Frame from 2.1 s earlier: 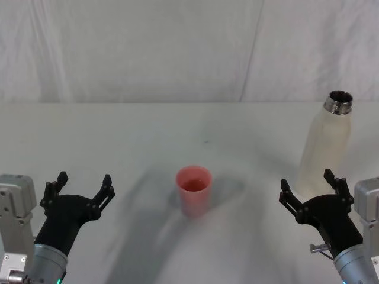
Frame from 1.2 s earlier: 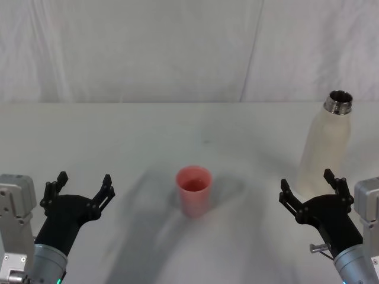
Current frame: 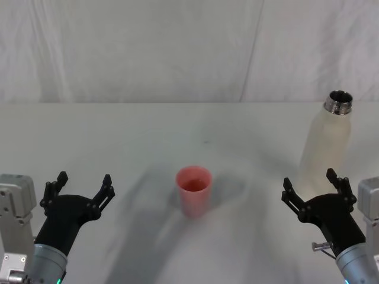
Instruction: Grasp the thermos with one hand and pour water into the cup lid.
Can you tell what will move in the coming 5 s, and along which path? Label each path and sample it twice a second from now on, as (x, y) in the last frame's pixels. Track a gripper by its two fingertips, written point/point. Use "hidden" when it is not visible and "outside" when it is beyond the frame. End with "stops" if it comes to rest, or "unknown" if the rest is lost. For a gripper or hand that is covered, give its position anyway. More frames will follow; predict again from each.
cream thermos bottle: (324, 147) (324, 147) (324, 147) (324, 147) (324, 147) (324, 147) (323, 145) (323, 145) (323, 145) (323, 142) (323, 138)
robot's right gripper: (286, 179)/(327, 172) (294, 172)/(334, 167) (302, 170)/(342, 164) (307, 165)/(346, 162) (306, 159)/(344, 156) (305, 156)/(343, 152) (303, 153)/(340, 150) (302, 152)/(338, 149) (300, 150)/(337, 146) stops

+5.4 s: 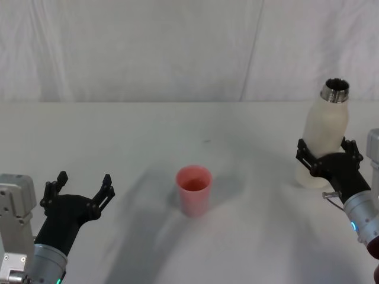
cream thermos bottle: (323, 135) (315, 129) (307, 123) (299, 117) (277, 123) (263, 129) (262, 138) (260, 147) (258, 150) (257, 150) (255, 150)
robot's right gripper: (301, 139)/(336, 134) (300, 130)/(336, 121) (292, 127)/(328, 111) (277, 126)/(309, 102) (262, 136)/(290, 107) (252, 149)/(275, 119) (250, 163)/(267, 132) (252, 164)/(267, 133) (251, 164)/(263, 133) (250, 163)/(261, 132) (250, 162)/(260, 131)

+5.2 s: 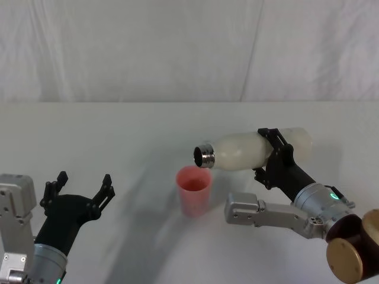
cream thermos bottle: (255, 150) (256, 150) (257, 150) (257, 149) (257, 148) (256, 147) (257, 146) (258, 145) (259, 143) (259, 141) (260, 139)
robot's right gripper: (250, 163)/(260, 132) (251, 163)/(260, 133) (253, 163)/(260, 133) (254, 162)/(261, 131) (254, 160)/(260, 130) (253, 160)/(258, 129) (253, 159)/(258, 129) (255, 158)/(260, 127) (256, 155)/(260, 124) (256, 154)/(260, 123) (258, 152)/(262, 122)

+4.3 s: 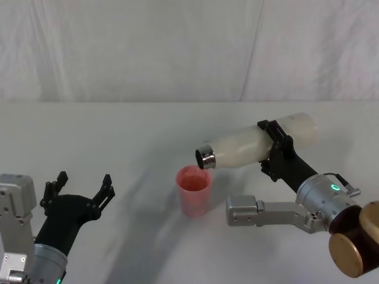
cream thermos bottle: (258, 142) (259, 140) (261, 139) (262, 138) (262, 138) (261, 139) (264, 131) (269, 117) (292, 113) (308, 114) (319, 122)
robot's right gripper: (256, 155)/(260, 124) (257, 152)/(261, 122) (259, 151)/(263, 121) (259, 151)/(263, 121) (260, 151)/(264, 121) (257, 153)/(264, 122) (253, 147)/(266, 116) (257, 130)/(281, 100) (271, 120)/(305, 96) (285, 124)/(322, 107) (297, 132)/(333, 122)

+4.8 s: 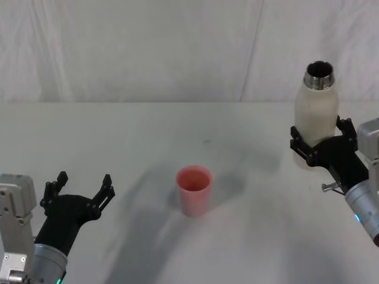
cream thermos bottle: (315, 117) (324, 129) (324, 135) (324, 141) (324, 145) stops
robot's right gripper: (293, 127)/(330, 115) (301, 137)/(337, 129) (301, 145)/(336, 139) (303, 149)/(337, 144) stops

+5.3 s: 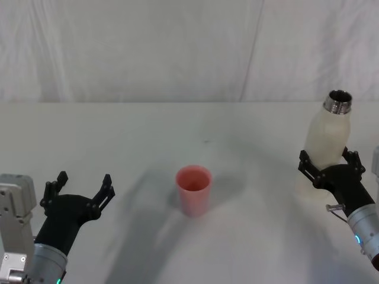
robot's right gripper: (303, 152)/(339, 146) (304, 151)/(341, 146) (305, 151)/(342, 146) (307, 151)/(344, 145) (307, 154)/(345, 148) (309, 161)/(347, 153) (301, 171)/(339, 163) (287, 182)/(323, 173) (278, 190)/(314, 179) (274, 192)/(309, 181) (273, 193)/(308, 182)

